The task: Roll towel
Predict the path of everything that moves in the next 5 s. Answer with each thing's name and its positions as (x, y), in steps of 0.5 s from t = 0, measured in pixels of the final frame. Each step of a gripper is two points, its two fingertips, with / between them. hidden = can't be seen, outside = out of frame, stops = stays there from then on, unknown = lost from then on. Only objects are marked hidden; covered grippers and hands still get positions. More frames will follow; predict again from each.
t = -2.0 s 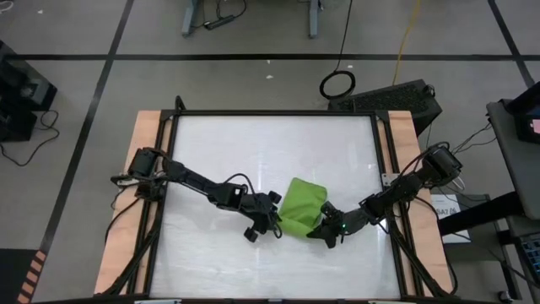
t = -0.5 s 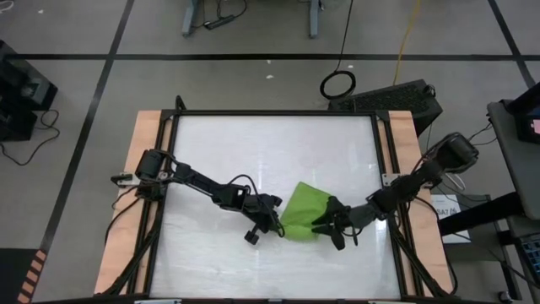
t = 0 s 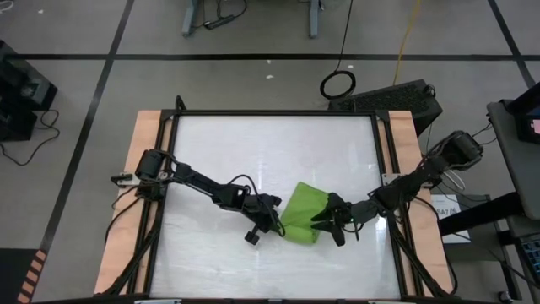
green towel: (305, 214) (304, 215) (304, 216) (303, 215) (299, 206) (295, 198) (293, 197) (293, 198) (293, 198) (293, 198) (297, 200)
robot's left gripper: (277, 231)/(277, 232) (278, 230)/(278, 230) (277, 229)/(277, 230) (277, 229)/(276, 230) (274, 225)/(273, 226) (272, 216)/(271, 216) (273, 220)/(273, 221) (272, 219)/(271, 220) (273, 219)/(272, 220) (272, 218)/(272, 219) (275, 213)/(275, 213)
robot's right gripper: (311, 227)/(311, 221) (308, 252)/(307, 245) (314, 247)/(312, 238) (311, 212)/(313, 206) (302, 205)/(303, 201) (299, 187)/(301, 184) (295, 186)/(297, 180) (296, 201)/(296, 191) (301, 228)/(301, 216) (301, 229)/(303, 215) (304, 227)/(304, 225)

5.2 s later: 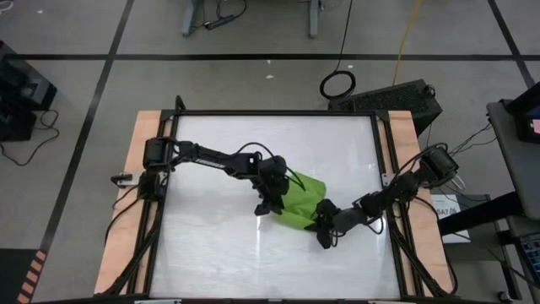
green towel: (300, 201) (301, 207) (302, 213) (298, 219) (301, 222) (302, 221) (302, 219) stops
robot's left gripper: (283, 210)/(281, 214) (285, 216)/(279, 225) (283, 225)/(280, 229) (276, 235)/(276, 236) (281, 237)/(281, 238) (281, 233)/(281, 233) (288, 230)/(282, 236) (299, 205)/(294, 213) (286, 204)/(283, 211) (282, 204)/(279, 210) (289, 194)/(285, 201)
robot's right gripper: (308, 229)/(308, 229) (308, 233)/(308, 232) (309, 238)/(309, 237) (316, 243)/(315, 232) (309, 250)/(307, 237) (313, 252)/(313, 239) (314, 242)/(314, 240) stops

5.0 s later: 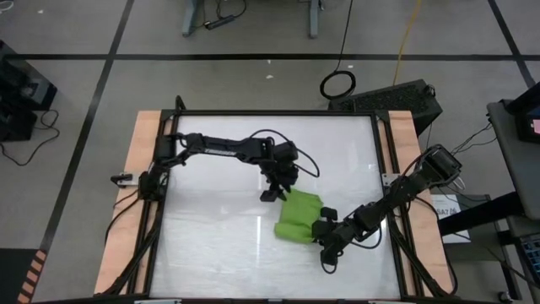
robot's left gripper: (289, 194)/(285, 201) (280, 218)/(272, 226) (281, 226)/(274, 235) (282, 224)/(276, 233) (277, 232)/(276, 232) (275, 231)/(275, 232) (279, 224)/(279, 224) (277, 222)/(277, 222) (276, 222)/(276, 222) (279, 213)/(277, 219) (280, 222)/(272, 233)
robot's right gripper: (312, 240)/(312, 240) (312, 240)/(312, 240) (312, 240)/(312, 239) (312, 240)/(312, 240) (314, 250)/(314, 241) (314, 249)/(314, 236) (311, 242)/(311, 229) (314, 237)/(315, 224) (312, 232)/(313, 222) (311, 241)/(311, 240) (311, 245)/(311, 244)

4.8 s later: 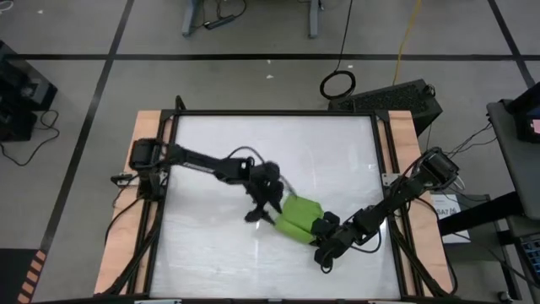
green towel: (300, 220) (301, 220) (301, 223) (299, 225) (294, 229) (291, 226) (289, 225) (291, 225) (294, 225) stops
robot's left gripper: (281, 214)/(275, 224) (283, 223)/(275, 233) (283, 223)/(275, 232) (279, 225)/(277, 227) (271, 234)/(271, 234) (271, 231)/(270, 231) (270, 228)/(269, 229) (273, 221)/(270, 226) (280, 214)/(273, 224) (281, 220)/(273, 229) (290, 218)/(282, 227)
robot's right gripper: (311, 243)/(311, 243) (311, 246)/(311, 246) (310, 249)/(310, 249) (307, 256)/(309, 247) (317, 252)/(318, 239) (305, 252)/(304, 234) (301, 243)/(302, 230) (302, 239)/(302, 238) (304, 244)/(304, 243) (303, 241)/(303, 241) (300, 244)/(300, 244)

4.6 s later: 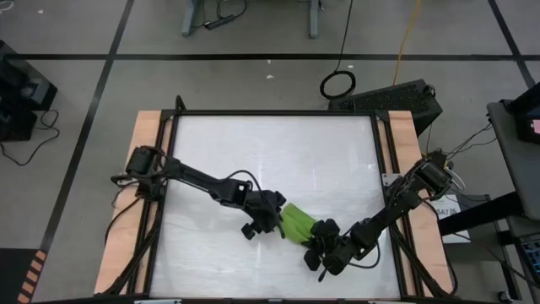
green towel: (298, 225) (295, 228) (292, 231) (286, 233) (274, 230) (275, 227) (275, 225) (274, 223) stops
robot's left gripper: (282, 221)/(274, 230) (291, 216)/(284, 225) (285, 223)/(278, 230) (267, 224)/(266, 225) (251, 228)/(251, 229) (258, 223)/(258, 224) (258, 221)/(257, 222) (257, 224)/(256, 225) (262, 218)/(261, 222) (267, 207)/(262, 214) (266, 216)/(260, 223)
robot's right gripper: (303, 241)/(303, 241) (301, 247)/(301, 247) (299, 252)/(300, 250) (300, 261)/(302, 251) (299, 255)/(298, 241) (287, 242)/(286, 229) (284, 239)/(284, 227) (286, 233)/(288, 226) (285, 242)/(285, 242) (284, 238)/(284, 238) (282, 231)/(283, 230)

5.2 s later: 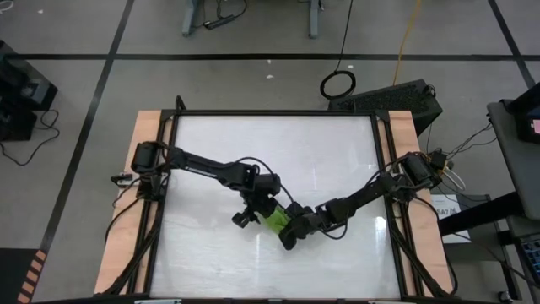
green towel: (277, 220) (278, 220) (281, 216) (283, 205) (284, 193) stops
robot's left gripper: (266, 216)/(259, 223) (273, 212)/(267, 220) (274, 207)/(268, 215) (274, 196)/(273, 204) (285, 182)/(283, 190) (259, 154)/(255, 166) (224, 152)/(223, 163) (218, 165)/(219, 173) (221, 176)/(221, 182) (221, 180)/(221, 186) (221, 180)/(221, 186)
robot's right gripper: (281, 231)/(282, 231) (280, 233)/(281, 232) (283, 237)/(287, 226) (312, 228)/(316, 216) (324, 226)/(326, 213) (343, 191)/(343, 177) (372, 162)/(370, 149) (352, 174)/(350, 165) (343, 177)/(343, 169) stops

